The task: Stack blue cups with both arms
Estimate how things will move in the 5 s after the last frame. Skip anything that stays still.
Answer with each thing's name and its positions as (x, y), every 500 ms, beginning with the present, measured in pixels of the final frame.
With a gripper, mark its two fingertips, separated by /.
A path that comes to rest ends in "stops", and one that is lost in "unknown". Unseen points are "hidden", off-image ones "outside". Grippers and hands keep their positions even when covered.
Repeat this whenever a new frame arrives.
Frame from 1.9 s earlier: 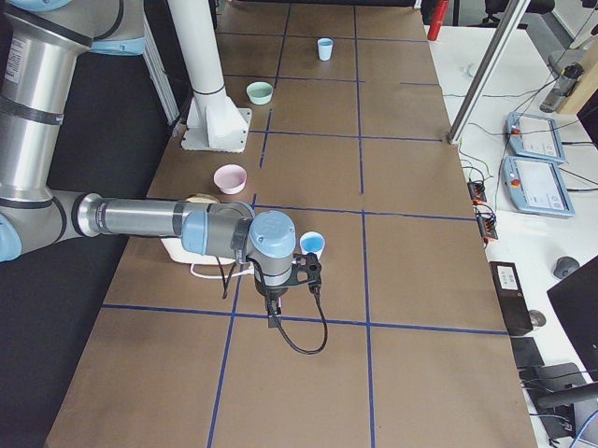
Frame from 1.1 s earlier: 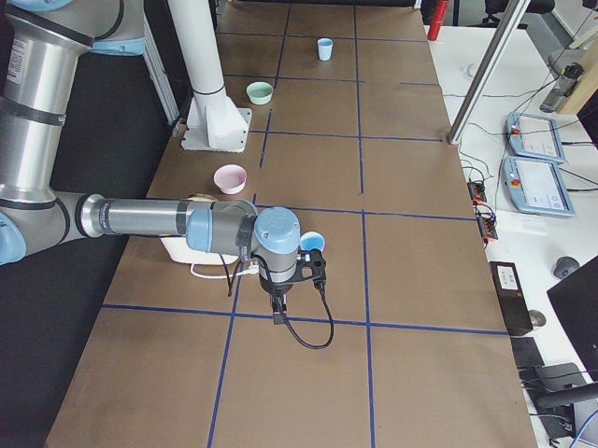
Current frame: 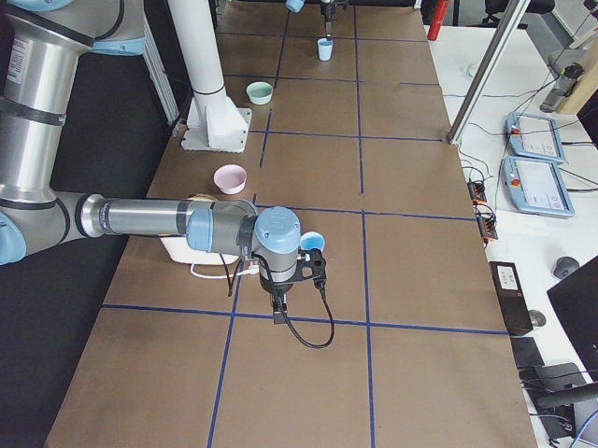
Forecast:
light blue cup: (325, 49) (325, 49) (326, 51) (328, 58) (327, 85) (325, 113) (324, 121) stops
robot's left gripper: (329, 35)/(329, 43) (325, 43)/(324, 51) (325, 50)/(325, 51) (334, 56)/(334, 56) (334, 91)/(334, 91) (325, 117)/(325, 118) (321, 121)/(321, 124) (322, 104)/(323, 115) (332, 68)/(330, 78) (346, 16)/(340, 25) outside
robot's right gripper: (275, 285)/(278, 318) (274, 285)/(278, 318) (274, 286)/(278, 318) (274, 285)/(278, 318) (280, 283)/(286, 315) (281, 282)/(287, 314) (281, 282)/(287, 314) (281, 281)/(287, 313) (281, 277)/(287, 309) (288, 270)/(294, 302) (295, 263)/(300, 293)

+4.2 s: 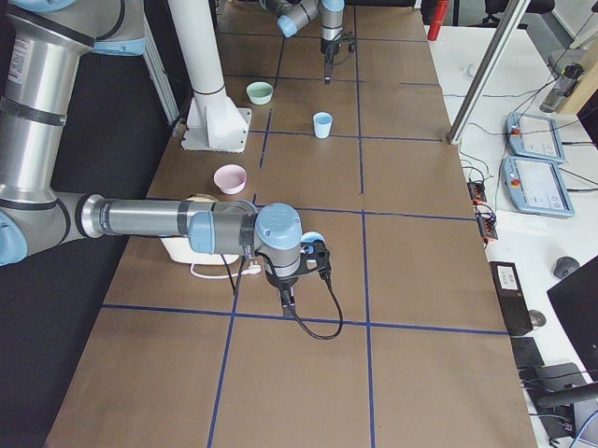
light blue cup: (312, 246) (312, 246) (312, 246) (312, 246) (312, 246) (312, 246) (317, 227) (322, 208) (328, 189) (327, 162) (325, 134)
robot's left gripper: (338, 51)/(334, 61) (345, 1)/(339, 9) outside stops
robot's right gripper: (283, 276)/(289, 307) (291, 268)/(296, 299) (299, 258)/(303, 288) (307, 244)/(309, 272) (313, 240)/(314, 266) (310, 246)/(311, 271) (309, 255)/(309, 269) (315, 249)/(315, 250) (325, 203)/(325, 203) (320, 138)/(320, 138) (314, 107)/(314, 107)

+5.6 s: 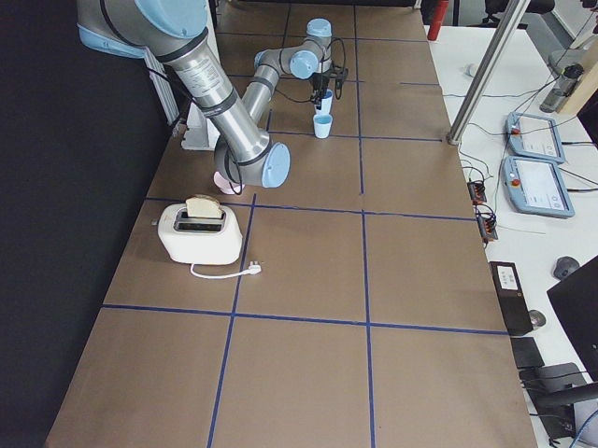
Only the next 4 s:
light blue cup: (323, 103) (323, 113) (322, 122) hidden hidden hidden hidden (322, 122) (322, 122)
robot's right gripper: (319, 109)/(319, 110) (319, 114)/(319, 115) (323, 110)/(317, 119) (338, 122)/(334, 139) (334, 187)/(338, 210) (297, 256)/(305, 285) (267, 287)/(270, 320) stops

